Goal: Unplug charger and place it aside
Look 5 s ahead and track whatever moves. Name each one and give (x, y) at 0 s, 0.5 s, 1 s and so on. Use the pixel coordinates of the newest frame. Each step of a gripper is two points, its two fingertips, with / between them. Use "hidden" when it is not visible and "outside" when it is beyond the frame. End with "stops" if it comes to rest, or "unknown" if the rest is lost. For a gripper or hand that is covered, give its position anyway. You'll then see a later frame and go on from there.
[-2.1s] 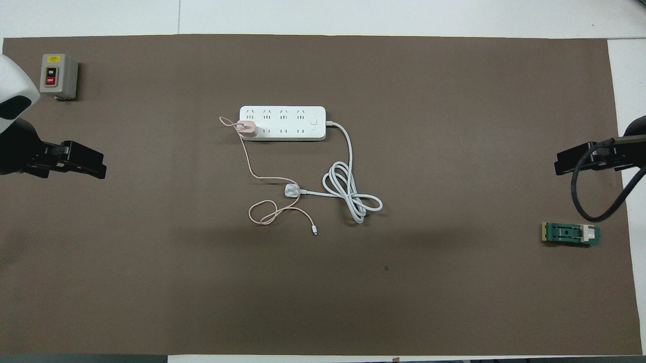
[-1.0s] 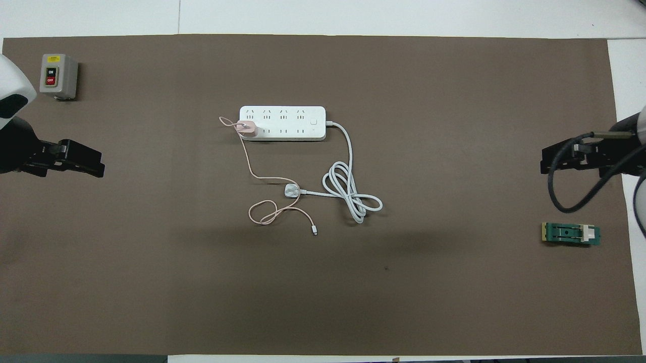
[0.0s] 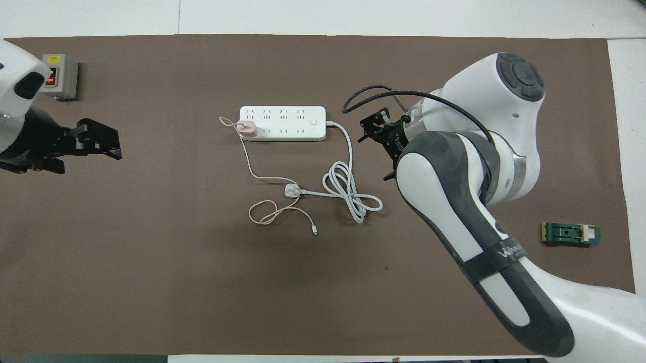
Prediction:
pink charger with cable: (247, 128) (247, 128) (247, 128) (247, 128) (247, 128) (247, 128) (247, 128) (247, 128) (246, 128) (208, 120) (171, 113)
robot's left gripper: (111, 154)/(57, 167) (169, 124)/(130, 155) (196, 100)/(180, 141) (228, 108)/(223, 147) (240, 107)/(241, 143) (240, 100)/(242, 135) (246, 111)/(247, 145) (247, 116)/(248, 140) (248, 123)/(248, 135) (245, 120)/(245, 132) (179, 107)/(177, 119)
robot's right gripper: (388, 175)/(364, 141) (336, 166)/(324, 130) (317, 158)/(310, 124) (310, 146)/(306, 112) (309, 143)/(304, 110) stops

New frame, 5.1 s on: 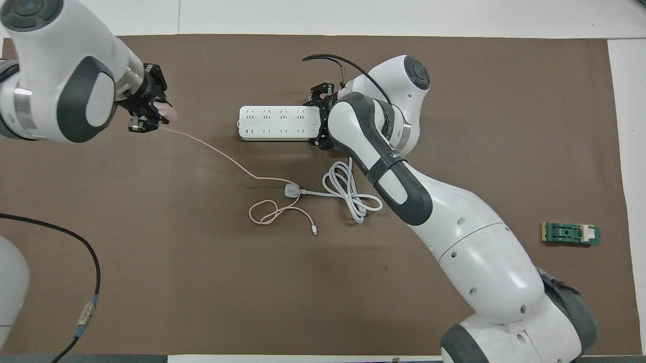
pink charger with cable: (166, 112) (84, 119) (57, 124) (133, 121) stops
robot's left gripper: (166, 108)/(164, 120) (89, 118)/(83, 130) (68, 124)/(59, 136) (85, 116)/(61, 145) (78, 118)/(36, 139) (74, 133)/(22, 145) (67, 160)/(10, 164) (87, 175)/(33, 174) (87, 165)/(33, 165) (91, 164)/(38, 163) (97, 164)/(43, 163)
robot's right gripper: (311, 140)/(306, 108) (323, 130)/(318, 96) (362, 126)/(353, 86) (442, 135)/(415, 99) (535, 135)/(492, 121) (624, 140)/(571, 145) outside/(589, 176) stops

